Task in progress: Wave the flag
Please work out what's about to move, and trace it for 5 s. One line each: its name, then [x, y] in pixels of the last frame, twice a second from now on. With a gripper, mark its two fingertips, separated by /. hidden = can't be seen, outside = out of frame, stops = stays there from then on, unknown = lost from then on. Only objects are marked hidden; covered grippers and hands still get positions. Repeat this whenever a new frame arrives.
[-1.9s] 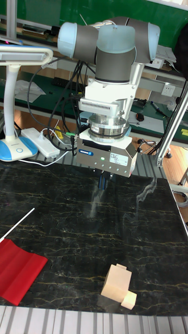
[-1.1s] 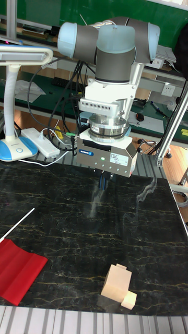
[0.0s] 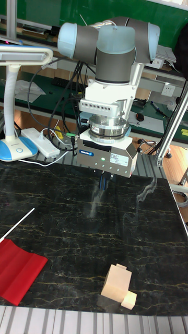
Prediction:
parallel gripper with blue fingertips: [100, 189]/[104, 190] [100, 189]/[104, 190] [101, 189]/[104, 190] [99, 187]/[103, 188] [96, 184]/[100, 185] [86, 182]/[90, 183] [81, 181]/[84, 182] [85, 182]/[88, 183] [87, 180]/[90, 181] [89, 181]/[92, 182] [90, 181]/[93, 182]

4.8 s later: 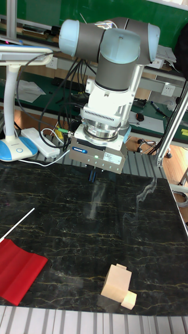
parallel gripper with blue fingertips: [89, 181]/[93, 182] [90, 182]/[94, 183] [91, 183]/[94, 184] [89, 184]/[92, 184] [79, 189]/[82, 190] [69, 201]/[72, 202] [64, 216]/[67, 217] [62, 219]/[65, 220] [60, 216]/[64, 217] [62, 220]/[65, 220] [63, 221]/[66, 222]

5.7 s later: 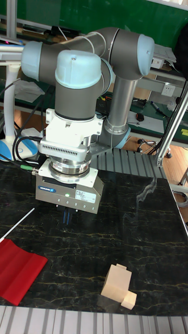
parallel gripper with blue fingertips: [64, 223]/[68, 224] [50, 229]/[54, 230] [33, 235]/[36, 236] [15, 242]/[19, 243] [11, 239]/[15, 240] [11, 234]/[14, 235] [8, 232]/[12, 233] [7, 233]/[10, 235] [6, 234]/[11, 235] [5, 231]/[13, 234] [4, 231]/[17, 236]

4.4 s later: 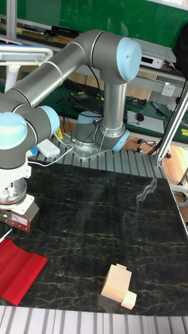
parallel gripper with blue fingertips: [6, 232]/[13, 234] [5, 231]/[17, 235] [3, 230]/[14, 235] [3, 230]/[10, 234] [3, 233]/[11, 236] [4, 234]/[11, 238] [5, 235]/[8, 237] [5, 235]/[8, 237] [5, 234]/[8, 236] [4, 232]/[7, 234] [4, 231]/[7, 232]

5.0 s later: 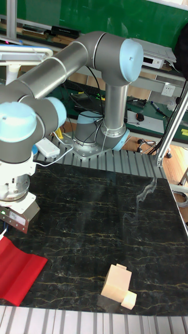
red flag on white stick: [13, 268] [16, 265] [24, 259] [33, 251] [47, 245] [62, 239] [68, 240] [70, 242] [70, 243] [71, 244] [71, 244]
parallel gripper with blue fingertips: [4, 231]/[7, 232] [9, 224]/[12, 226] [16, 219]/[20, 220] [23, 214]/[27, 216] [37, 211]/[40, 213] [55, 209]/[59, 210] [62, 212]/[66, 213] [66, 215]/[70, 216] [68, 215]/[72, 216] [69, 216]/[73, 217] [70, 217]/[74, 217]

